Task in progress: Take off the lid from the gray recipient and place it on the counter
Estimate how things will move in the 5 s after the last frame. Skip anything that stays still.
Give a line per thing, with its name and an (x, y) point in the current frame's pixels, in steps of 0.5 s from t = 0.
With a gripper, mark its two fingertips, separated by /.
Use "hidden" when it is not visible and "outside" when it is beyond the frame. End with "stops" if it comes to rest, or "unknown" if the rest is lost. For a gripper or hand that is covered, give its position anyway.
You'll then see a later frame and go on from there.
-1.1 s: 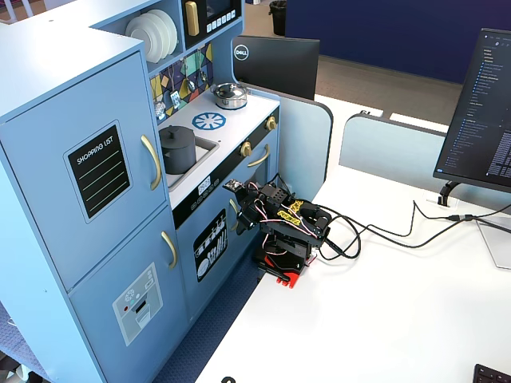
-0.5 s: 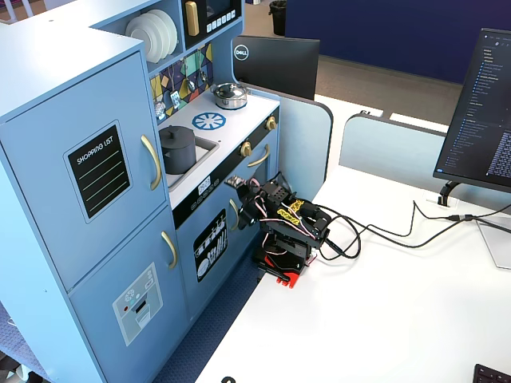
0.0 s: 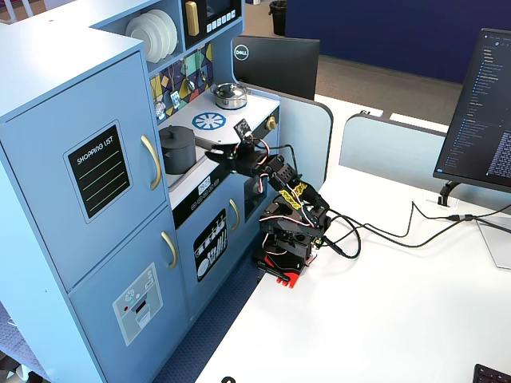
round gray lid: (175, 136) (175, 136) (176, 137) (176, 137) (178, 128) (182, 114) (232, 105) (222, 120) (222, 128) stops
black robot gripper: (204, 153)/(212, 147) (184, 141)/(197, 132) (174, 139)/(189, 129) (166, 139)/(176, 131) (166, 128)/(173, 122) (172, 113)/(177, 109) (224, 103)/(228, 102) (217, 117)/(222, 115) (217, 124)/(222, 123) (212, 127)/(222, 124) (203, 128)/(227, 121)

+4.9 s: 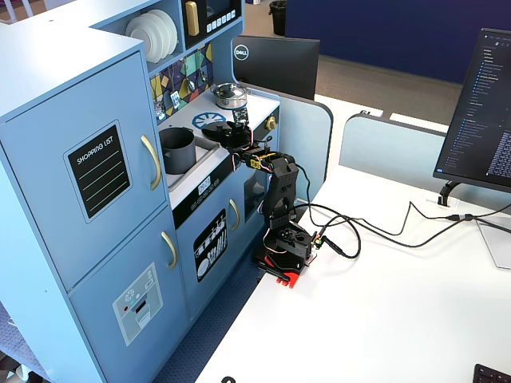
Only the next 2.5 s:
black robot gripper: (201, 130)/(227, 122) (211, 120)/(228, 117) (221, 166)/(231, 163) (232, 225)/(235, 222) (235, 237)/(236, 235) (235, 238)/(236, 235)

